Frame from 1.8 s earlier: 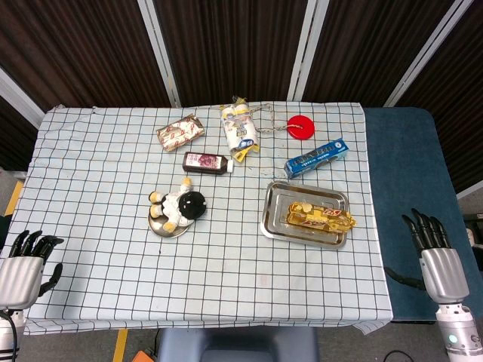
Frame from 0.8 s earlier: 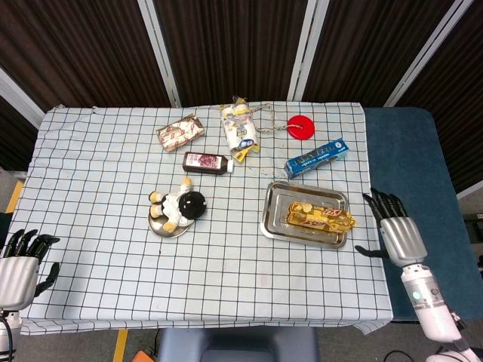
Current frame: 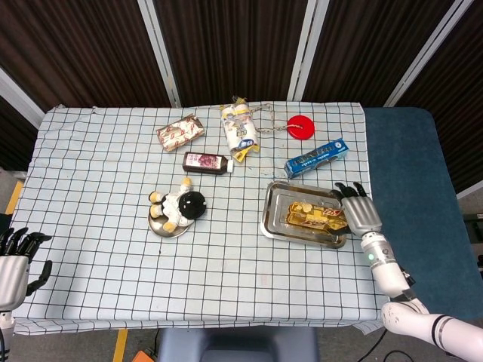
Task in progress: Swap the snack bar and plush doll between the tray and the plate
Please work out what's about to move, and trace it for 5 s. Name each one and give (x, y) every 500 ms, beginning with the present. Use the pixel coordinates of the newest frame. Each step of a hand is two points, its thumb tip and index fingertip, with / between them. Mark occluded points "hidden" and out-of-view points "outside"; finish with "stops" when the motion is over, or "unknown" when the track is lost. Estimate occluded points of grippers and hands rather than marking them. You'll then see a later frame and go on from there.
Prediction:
gold-wrapped snack bar: (319, 217) (317, 218) (311, 219) (287, 223) (251, 233) (237, 225) (236, 203) (233, 196) stops
left robot hand: (50, 261)/(51, 238) (49, 260)/(50, 237) (48, 260)/(50, 237) (45, 259)/(47, 235) (41, 258)/(41, 234) (39, 256)/(39, 232) (37, 256)/(37, 232) (35, 256)/(35, 232) (37, 256)/(36, 233) (58, 252)/(60, 223) (92, 244)/(96, 209)
right robot hand: (328, 231)/(332, 191) (323, 230)/(328, 195) (315, 230)/(320, 200) (291, 234)/(294, 206) (257, 243)/(255, 214) (242, 234)/(241, 205) (239, 212)/(240, 184) (237, 208)/(232, 167) (241, 215)/(231, 168) (320, 232)/(325, 183) (398, 251)/(418, 201)

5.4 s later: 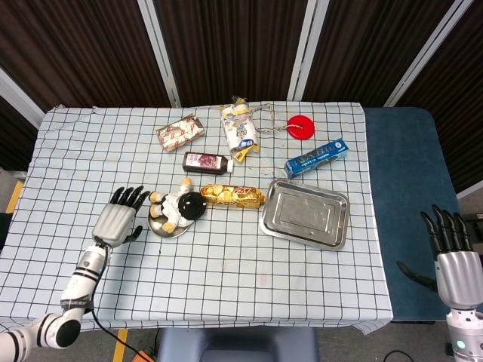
black and white plush doll: (178, 206) (178, 206) (179, 207) (179, 208) (179, 214) (191, 240) (214, 248) (230, 249) (235, 247) (241, 244) (241, 244)
left robot hand: (141, 226)/(149, 192) (160, 222)/(168, 188) (172, 222)/(181, 189) (174, 220)/(182, 191) (175, 223)/(180, 199) (184, 253)/(191, 226) (208, 261)/(215, 236) (225, 261)/(232, 237) (228, 259)/(235, 234) (224, 255)/(233, 222) (232, 232)/(244, 199)
right robot hand: (398, 262)/(422, 213) (397, 262)/(423, 213) (396, 262)/(424, 213) (397, 261)/(425, 212) (398, 261)/(427, 212) (400, 263)/(433, 214) (402, 268)/(436, 218) (402, 274)/(435, 223) (401, 275)/(435, 224) (401, 275)/(435, 225) (405, 275)/(445, 228)

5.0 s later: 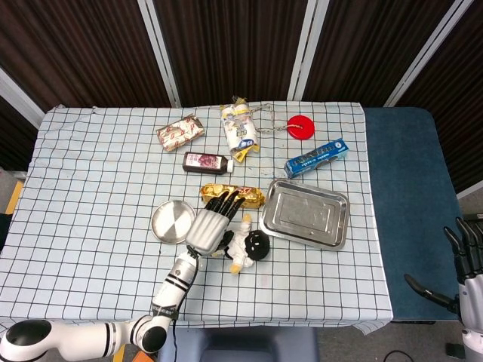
gold-wrapped snack bar: (232, 196) (232, 196) (232, 196) (230, 198) (224, 205) (218, 207) (198, 201) (164, 203) (145, 217) (151, 224) (155, 227)
left robot hand: (232, 232)/(244, 199) (246, 225)/(260, 197) (251, 216)/(265, 186) (249, 212)/(257, 195) (244, 208)/(250, 194) (237, 201)/(242, 188) (218, 194)/(223, 181) (184, 195)/(189, 181) (163, 206)/(166, 191) (169, 212)/(171, 198) (172, 216)/(176, 199)
right robot hand: (405, 275)/(445, 228) (402, 281)/(435, 237) (399, 280)/(431, 235) (397, 281)/(423, 233) (397, 279)/(425, 233) (395, 278)/(423, 232) (394, 277)/(420, 231) (393, 275)/(420, 229) stops

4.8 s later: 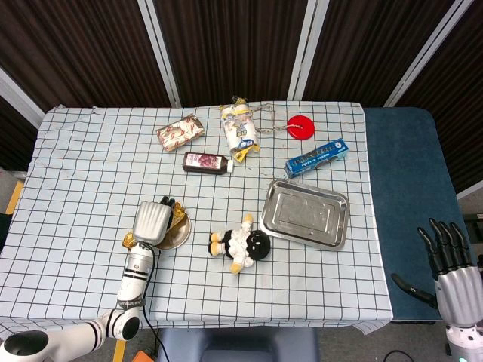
black and white plush doll: (241, 244) (241, 244) (241, 244) (241, 244) (241, 244) (241, 244) (240, 240) (253, 224) (305, 204) (309, 208) (312, 217)
left robot hand: (171, 215)/(174, 201) (174, 217)/(179, 197) (151, 213)/(158, 185) (76, 253)/(80, 222) (59, 263)/(62, 234) (53, 262)/(54, 233) (53, 262)/(54, 233) (55, 264)/(58, 235) stops
right robot hand: (392, 275)/(418, 228) (391, 274)/(417, 228) (387, 273)/(407, 225) (338, 281)/(330, 228) (290, 270)/(272, 221) (254, 264)/(234, 220) (250, 260)/(232, 219) (264, 241)/(253, 206) (316, 224)/(308, 185) (330, 231)/(326, 183) (370, 245)/(379, 193)

